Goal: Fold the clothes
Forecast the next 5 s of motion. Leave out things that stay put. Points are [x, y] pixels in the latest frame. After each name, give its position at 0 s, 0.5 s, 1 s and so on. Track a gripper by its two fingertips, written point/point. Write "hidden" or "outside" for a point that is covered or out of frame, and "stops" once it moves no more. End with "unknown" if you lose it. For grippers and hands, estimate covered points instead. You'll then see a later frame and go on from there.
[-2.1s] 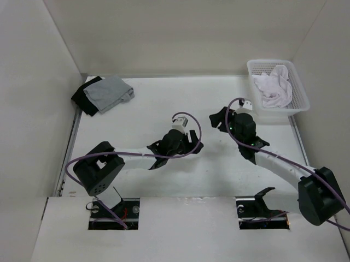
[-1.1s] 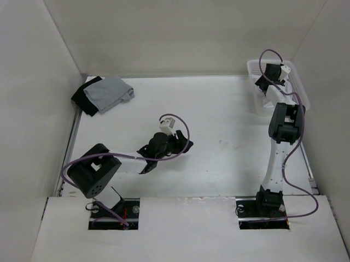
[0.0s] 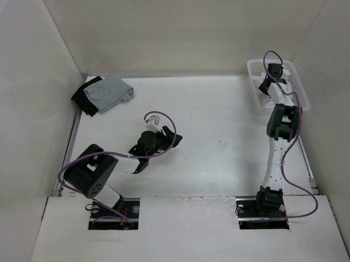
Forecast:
white tank top: [275, 88] [255, 97] [235, 106] [218, 133] [202, 161] [195, 167] [186, 160] [185, 158] [184, 158] [184, 158] [180, 148]
robot's left gripper: [175, 138]/[182, 136] [175, 137]/[182, 136] [159, 125]/[165, 123] [148, 138]/[154, 135] [164, 168]/[172, 169] [180, 180]/[182, 180] [168, 155]/[170, 155] [165, 151]/[167, 151] stops
robot's right gripper: [265, 93]/[265, 93] [286, 47]/[286, 47] [265, 44]/[265, 44] [200, 125]/[206, 127] [198, 156]/[204, 156] [198, 174]/[205, 174] [194, 166]/[201, 165] [190, 161]/[197, 161] [194, 162]/[198, 162] [192, 162]/[197, 163] [196, 163]/[197, 163]

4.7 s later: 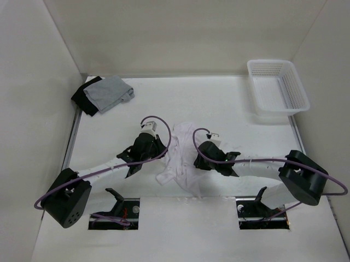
white tank top: [184, 158] [177, 142] [172, 128] [176, 191] [185, 182] [188, 163] [189, 147] [188, 147] [185, 146] [181, 146] [179, 145]
robot's left gripper: [165, 149]/[167, 148] [162, 139]/[163, 138] [141, 98]/[142, 98] [135, 113]/[137, 113] [156, 121]/[158, 120] [156, 145]/[163, 144] [155, 169]/[161, 168] [154, 184]/[160, 182] [158, 181]/[159, 180] [142, 156]/[143, 155] [141, 161]/[142, 160]
robot's right gripper: [195, 163]/[198, 163] [198, 149]/[198, 149] [204, 132]/[204, 132] [205, 145]/[205, 145] [206, 137]/[206, 137] [200, 97]/[205, 101] [205, 132]/[206, 132] [208, 137]/[209, 138] [207, 139]/[211, 140] [211, 154]/[217, 155] [206, 166]/[212, 167]

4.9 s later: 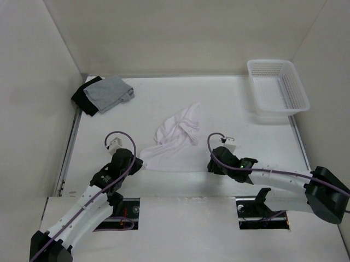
white tank top: [179, 145] [179, 145] [179, 145] [180, 136] [174, 132] [171, 109] [169, 111] [165, 130] [166, 136] [172, 121] [179, 103]
robot's left gripper: [140, 161]/[142, 160] [142, 159]/[143, 159] [142, 159]/[143, 158] [133, 124]/[135, 123] [106, 91]/[107, 91] [122, 64]/[123, 63] [97, 34]/[98, 33] [117, 133]/[118, 132] [121, 139]/[122, 139] [90, 67]/[92, 67] [122, 52]/[124, 50]
robot's right gripper: [208, 166]/[214, 167] [207, 166]/[210, 167] [206, 166]/[206, 166] [215, 131]/[215, 131] [235, 89]/[235, 89] [209, 60]/[209, 60] [232, 21]/[232, 21] [202, 152]/[202, 152] [202, 169]/[202, 169] [258, 78]/[258, 78] [230, 39]/[230, 39]

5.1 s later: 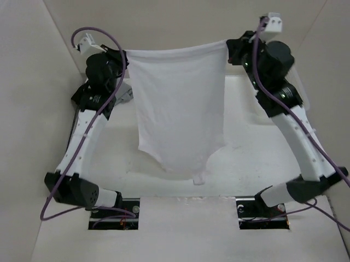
white tank top: [179, 107] [181, 51] [179, 95] [173, 135] [175, 135] [177, 128] [177, 127] [177, 127] [177, 127] [177, 127] [175, 142]
robot's left gripper: [122, 52]/[124, 50] [113, 25]/[114, 24] [127, 100]/[128, 99] [122, 141]/[123, 140] [138, 114]/[139, 113] [140, 102]/[145, 97] [130, 144]/[136, 140] [136, 146]/[139, 143] [138, 145]/[139, 144] [138, 145]/[139, 144] [133, 126]/[134, 125]
robot's right gripper: [230, 39]/[230, 39] [237, 11]/[237, 11] [222, 105]/[222, 105] [209, 173]/[209, 173] [217, 123]/[217, 123] [211, 105]/[217, 108] [208, 148]/[209, 148] [210, 152]/[213, 153] [206, 152]/[211, 154] [208, 153]/[208, 153] [214, 146]/[214, 146]

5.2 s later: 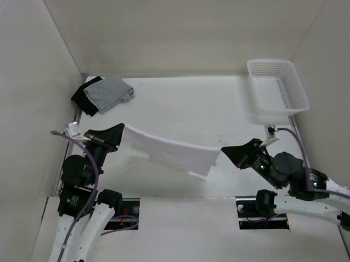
white tank top: [174, 153] [178, 157] [178, 142] [177, 134] [179, 138] [180, 141] [181, 141] [188, 142] [182, 142] [177, 143] [176, 142]
robot's left gripper: [122, 123]/[123, 123] [128, 132]/[130, 131] [141, 113]/[142, 112] [137, 120]/[138, 120] [137, 145]/[138, 144] [142, 146]/[145, 144] [163, 145]/[166, 144] [165, 143]/[167, 142] [154, 139]/[157, 138] [150, 140]/[153, 139] [168, 139]/[171, 138]
robot's right gripper: [222, 147]/[222, 147] [225, 141]/[225, 141] [213, 112]/[213, 112] [218, 124]/[218, 124] [216, 147]/[216, 147] [214, 144]/[221, 147] [209, 140]/[210, 141] [218, 132]/[218, 132] [181, 130]/[181, 130] [167, 139]/[173, 139] [177, 137]/[177, 137]

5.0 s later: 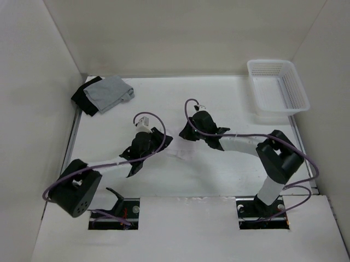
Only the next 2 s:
robot's left gripper: [168, 139]/[171, 137] [165, 147]/[167, 145] [163, 146]/[165, 145] [147, 138]/[152, 135] [132, 151]/[141, 144]
robot's right gripper: [179, 134]/[179, 134] [169, 133]/[169, 133] [172, 122]/[172, 122] [189, 137]/[191, 138] [216, 133]/[226, 136]

